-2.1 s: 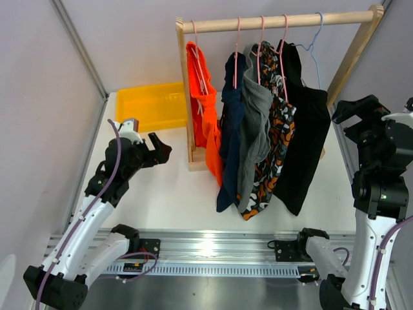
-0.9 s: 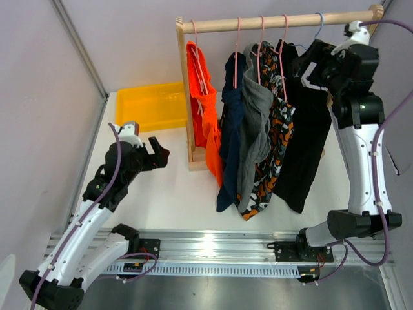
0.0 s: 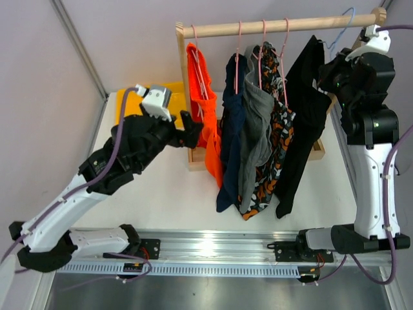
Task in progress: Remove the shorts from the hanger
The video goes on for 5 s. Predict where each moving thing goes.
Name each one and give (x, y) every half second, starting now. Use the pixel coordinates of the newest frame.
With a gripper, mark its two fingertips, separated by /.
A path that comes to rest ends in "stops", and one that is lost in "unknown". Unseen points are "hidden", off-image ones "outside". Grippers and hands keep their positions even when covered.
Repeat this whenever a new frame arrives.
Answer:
black shorts: (302, 123) (309, 131) (310, 145) (309, 146) (307, 149) (295, 162) (289, 186) (281, 190) (260, 204) (231, 206) (178, 183)
blue wire hanger: (329, 59) (341, 70) (342, 85) (339, 89) (336, 91) (333, 103) (328, 145) (335, 103) (325, 78) (316, 68) (322, 61)
orange camouflage shorts: (268, 132) (268, 132) (268, 132) (268, 132) (268, 132) (268, 132) (268, 132) (267, 132) (263, 128) stops
grey shorts: (256, 127) (256, 127) (256, 127) (256, 127) (256, 127) (256, 127) (256, 127) (256, 127) (252, 124) stops
robot's left gripper: (176, 116)/(202, 123) (285, 151)/(305, 179) (313, 176)/(329, 205) (311, 168)/(328, 191) (314, 183)/(314, 183) (281, 237)/(281, 237) (302, 197)/(302, 197) (275, 231)/(275, 231) (225, 237)/(225, 237) (198, 191)/(198, 191) (148, 119)/(148, 119)
robot's right gripper: (323, 67)/(323, 67) (339, 76)/(339, 76) (332, 95)/(332, 95) (330, 100)/(330, 100) (328, 101)/(328, 101) (329, 89)/(330, 89) (324, 135)/(324, 135) (334, 98)/(334, 98) (322, 52)/(322, 52) (312, 73)/(314, 74) (311, 97)/(335, 109)

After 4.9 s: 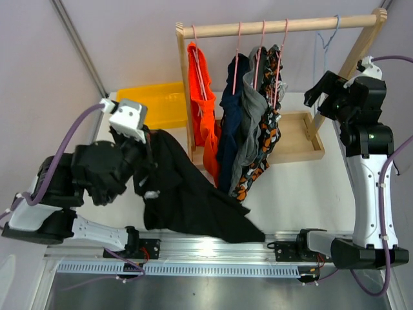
black shorts: (187, 194) (138, 131) (144, 90) (160, 70) (161, 89) (160, 100) stops
orange camouflage shorts: (261, 126) (262, 134) (262, 134) (262, 134) (262, 134) (262, 134) (262, 134) (263, 134) (270, 122) (275, 128) (276, 132)
pink wire hanger: (278, 65) (279, 65) (279, 65) (279, 65) (279, 65) (279, 65) (281, 65) (282, 65) (293, 51) (301, 61) (300, 64)
robot's left gripper: (159, 130)/(159, 130) (98, 62)/(98, 62) outside (120, 6)/(120, 6) (128, 80)/(147, 70) (100, 57)/(126, 45) (119, 122)/(142, 115) (122, 136)/(144, 131) (148, 132)/(172, 135) (230, 124)/(255, 144) (270, 145)/(292, 167)
robot's right gripper: (308, 93)/(332, 105) (310, 108)/(334, 119) (296, 117)/(319, 127) (285, 121)/(307, 129) (286, 120)/(308, 129) (306, 96)/(331, 107) (282, 69)/(305, 77) (274, 77)/(279, 79) (284, 69)/(285, 69) (295, 73)/(295, 74) (291, 78)/(291, 78)

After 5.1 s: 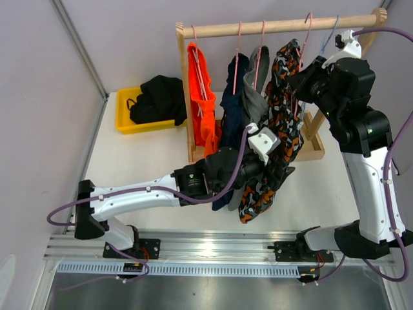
blue wire hanger: (319, 65) (319, 65) (320, 63) (318, 61) (312, 60) (313, 59) (316, 59) (319, 60) (323, 63) (320, 63) (317, 62)
orange camouflage shorts: (276, 132) (276, 134) (274, 143) (270, 159) (265, 181) (231, 185) (189, 180) (157, 153) (131, 91) (138, 79) (153, 89)
pink wire hanger: (299, 65) (303, 70) (302, 88) (304, 92) (311, 75) (312, 69) (309, 67) (308, 66) (310, 66) (306, 67) (300, 69)
grey shorts: (250, 126) (250, 126) (250, 126) (250, 124) (251, 119) (246, 118) (238, 118) (235, 119) (235, 122) stops
navy shorts: (230, 131) (230, 131) (230, 131) (230, 131) (230, 131) (225, 126) (217, 122) (213, 122) (213, 127) stops
robot's left gripper: (273, 145)/(294, 168) (290, 156)/(290, 156) (277, 211)/(277, 211) (284, 142)/(284, 142) (268, 199)/(268, 199) (189, 186)/(189, 186) (130, 132)/(130, 132) (111, 86)/(111, 86) outside (130, 16)/(130, 16) (132, 78)/(152, 70)
robot's right gripper: (291, 78)/(291, 78) (296, 79)/(296, 79) (297, 84)/(297, 84) (298, 121)/(298, 121) (311, 84)/(312, 84) (305, 66)/(305, 66) (296, 85)/(317, 97) (295, 100)/(316, 112) (287, 111)/(308, 122) (278, 112)/(298, 122) (277, 115)/(298, 124)

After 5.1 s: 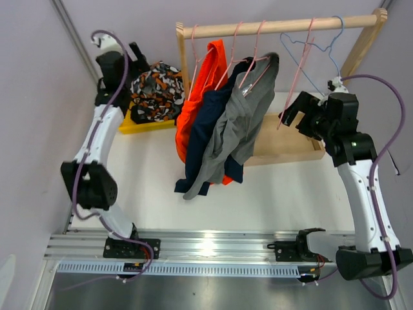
pink wire hanger: (298, 70) (295, 70) (296, 71) (296, 71) (296, 71) (296, 71) (298, 72) (302, 72) (304, 73) (305, 74) (302, 73)
grey shorts: (236, 123) (236, 123) (236, 123) (242, 122) (253, 120) (261, 120) (264, 122) (267, 130) (266, 142) (261, 157) (256, 165)
pink wire hanger: (253, 65) (253, 65) (253, 65) (259, 61) (269, 54) (276, 54) (280, 63) (281, 69) (283, 78) (289, 93) (303, 117)
navy shorts: (213, 128) (213, 128) (213, 128) (216, 128) (220, 129) (223, 129) stops
robot's left gripper: (122, 66)/(144, 58) (113, 121)/(135, 112) (119, 152)/(142, 145) (123, 155)/(145, 149) (156, 134)/(179, 139) (230, 125)/(248, 148) (259, 140)/(274, 162) (276, 161)/(276, 161) (259, 195)/(259, 195) (256, 221)/(256, 221) (257, 160)/(257, 160)
robot's right gripper: (280, 116)/(302, 126) (267, 93)/(289, 101) (239, 68)/(260, 76) (249, 72)/(250, 72) (256, 69)/(257, 69) (265, 68)/(265, 68) (267, 77)/(268, 77) (271, 77)/(272, 77) (271, 88)/(271, 88) (277, 85)/(278, 85) (296, 104)/(296, 104)

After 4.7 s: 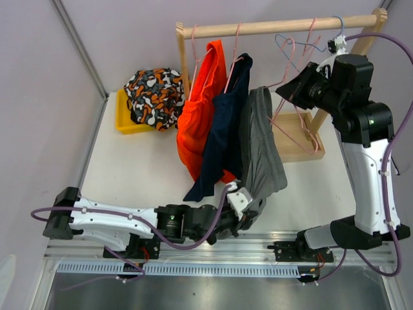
blue wire hanger: (314, 61) (314, 64) (316, 64) (315, 63) (320, 63) (325, 63) (316, 66) (318, 67) (319, 68) stops
pink wire hanger: (306, 74) (299, 72) (301, 72) (299, 72) (305, 73) (312, 74) (310, 74) (312, 74) stops
grey shorts: (261, 161) (252, 168) (241, 180) (210, 186) (159, 159) (108, 132) (137, 126) (126, 80) (138, 58) (150, 78) (156, 90)
pink wire hanger: (292, 98) (312, 130) (301, 89) (284, 68) (281, 69) (279, 70) (282, 76) stops
robot's left gripper: (257, 211)/(257, 211) (248, 132)/(248, 132) (214, 197)/(214, 197) (182, 196)/(182, 196) (149, 135)/(149, 135) (73, 67)/(73, 67) (118, 72)/(118, 72) (83, 18)/(83, 18) (124, 6)/(124, 6) (134, 80)/(152, 72) (111, 80)/(133, 70)
robot's right gripper: (279, 90)/(280, 90) (310, 119)/(311, 120) (294, 70)/(295, 70) (276, 62)/(277, 62) (280, 75)/(281, 76) (267, 93)/(287, 103) (266, 98)/(285, 107) (276, 115)/(296, 120) (268, 135)/(285, 137) (269, 137)/(287, 137) (282, 126)/(300, 119)

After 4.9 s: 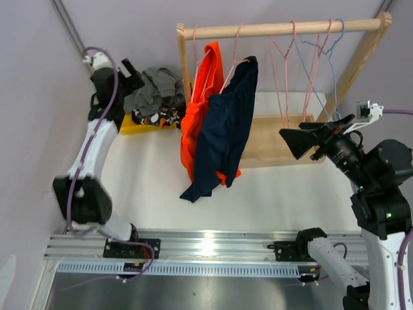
navy shorts: (222, 130) (222, 130) (222, 130) (228, 128) (233, 125) (235, 116) (245, 135) (246, 136) (246, 136) (247, 140) (246, 150)
pink wire hanger: (234, 66) (234, 66) (234, 66) (233, 65) (234, 64) (249, 57) (261, 86) (260, 87) (261, 87) (261, 93) (267, 114)
robot's left gripper: (118, 84)/(138, 74) (111, 133)/(133, 126) (117, 158)/(140, 152) (120, 158)/(142, 153) (123, 158)/(145, 153) (128, 157)/(150, 154) (178, 132)/(200, 142) (230, 159)/(248, 178) (248, 165)/(263, 181) (253, 195)/(253, 195) (245, 223)/(245, 223)
robot's right gripper: (281, 128)/(300, 123) (255, 76)/(272, 71) (227, 67)/(251, 68) (219, 71)/(234, 72) (227, 73)/(227, 73) (242, 65)/(243, 65) (252, 92)/(253, 92) (251, 93)/(251, 93) (251, 93)/(252, 93) (252, 94)/(253, 94) (260, 91)/(261, 91)

